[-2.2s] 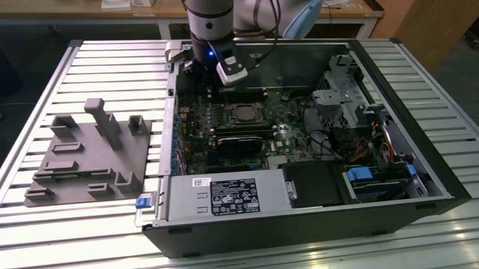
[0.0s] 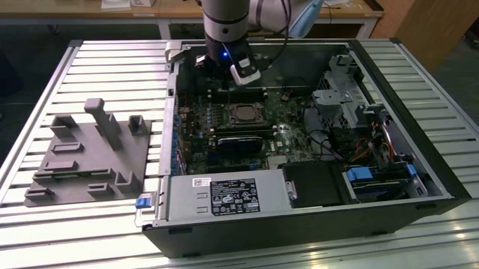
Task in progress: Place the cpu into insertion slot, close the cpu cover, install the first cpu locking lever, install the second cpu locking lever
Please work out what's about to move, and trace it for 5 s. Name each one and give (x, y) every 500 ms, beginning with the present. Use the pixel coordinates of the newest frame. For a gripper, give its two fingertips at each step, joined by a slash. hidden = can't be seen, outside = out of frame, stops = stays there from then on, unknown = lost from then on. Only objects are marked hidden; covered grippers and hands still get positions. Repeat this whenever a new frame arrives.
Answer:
first metal CPU locking lever: (228, 94) (232, 96) (236, 97) (240, 98) stops
gripper: (226, 91)/(226, 91) (234, 90)/(233, 90) (241, 90)/(241, 90) (242, 91)/(242, 91) (244, 91)/(244, 91) (247, 92)/(247, 92) (247, 94)/(247, 94) stops

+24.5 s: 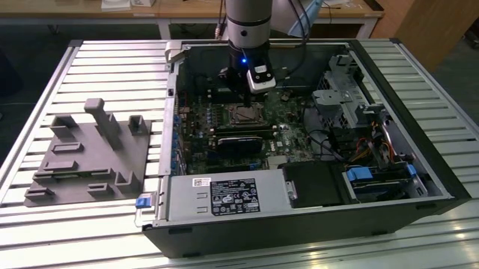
gripper: (248, 108)/(248, 108) (248, 108)/(248, 108) (248, 108)/(248, 108) (249, 110)/(248, 110) (249, 111)/(249, 111) (249, 112)/(249, 112) (250, 114)/(249, 114) (250, 116)/(250, 116) (250, 118)/(250, 118) stops

